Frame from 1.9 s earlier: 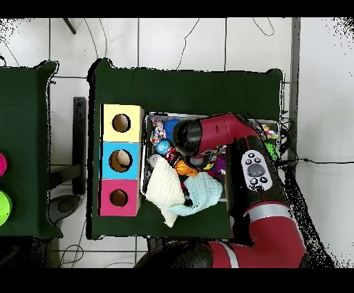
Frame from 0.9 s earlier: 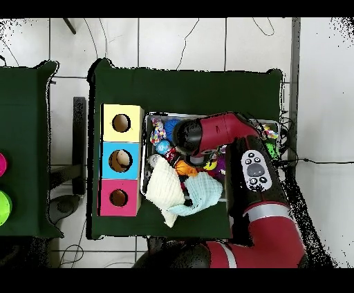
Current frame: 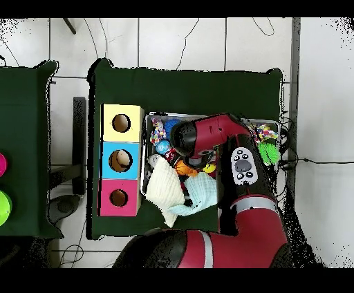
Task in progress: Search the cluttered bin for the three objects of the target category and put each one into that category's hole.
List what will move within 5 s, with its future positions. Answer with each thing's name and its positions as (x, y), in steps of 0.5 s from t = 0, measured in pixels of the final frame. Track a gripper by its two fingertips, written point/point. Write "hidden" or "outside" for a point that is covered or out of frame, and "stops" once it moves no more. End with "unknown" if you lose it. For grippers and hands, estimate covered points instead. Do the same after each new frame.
yellow smiley ball: (209, 165) (210, 165) (210, 165) (210, 166) (213, 165) (217, 162) hidden hidden (207, 168) (204, 165) (204, 164)
orange toy brick: (187, 168) (187, 168) (187, 168) (187, 168) (189, 167) (191, 163) stops
gripper: (207, 163)/(217, 163) (210, 162)/(215, 162) (211, 162)/(214, 162) (211, 163)/(214, 163) (217, 161)/(220, 162) (226, 152)/(229, 153) (228, 153)/(231, 153) (226, 153)/(238, 153) (229, 153)/(241, 153) (228, 141)/(240, 142) (223, 131)/(235, 132)

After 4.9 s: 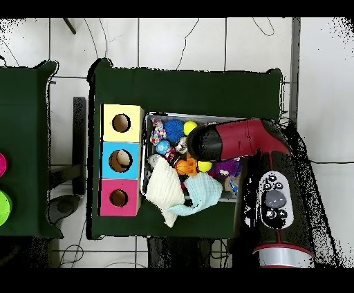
gripper: (226, 134)/(238, 135) (218, 131)/(230, 133) (212, 143)/(223, 145) (206, 162)/(217, 164) (206, 150)/(217, 151) (204, 134)/(215, 135) (194, 143)/(204, 144) (192, 150)/(202, 150) (194, 149)/(205, 149) (207, 137)/(218, 138) (225, 136)/(235, 137)

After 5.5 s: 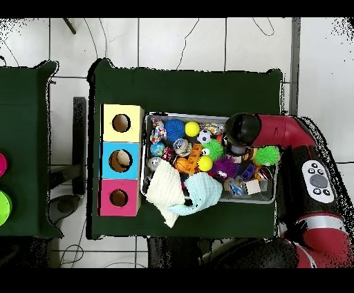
gripper: (230, 145)/(241, 147) (229, 156)/(240, 157) (224, 158)/(235, 159) (214, 151)/(224, 151) (211, 149)/(222, 150) (211, 149)/(221, 149) (209, 150)/(220, 150) (205, 152)/(215, 152) (203, 157)/(214, 156) (203, 157)/(214, 157) (203, 160)/(213, 160)

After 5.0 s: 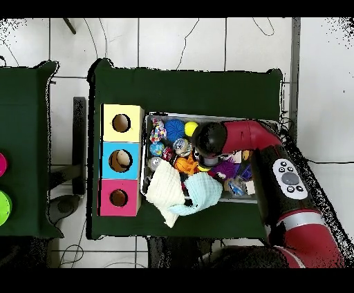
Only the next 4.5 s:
yellow smiley ball: (204, 164) (205, 164) (205, 164) (206, 166) (208, 169) (209, 170) (210, 171) (223, 177) (230, 180) hidden
gripper: (203, 160)/(213, 159) (203, 160)/(214, 158) (203, 158)/(213, 157) (203, 161)/(214, 160) (207, 166)/(217, 166) (212, 167)/(214, 167) (212, 168)/(214, 168) (224, 173)/(226, 173) (237, 176)/(239, 175) (237, 172)/(239, 171)

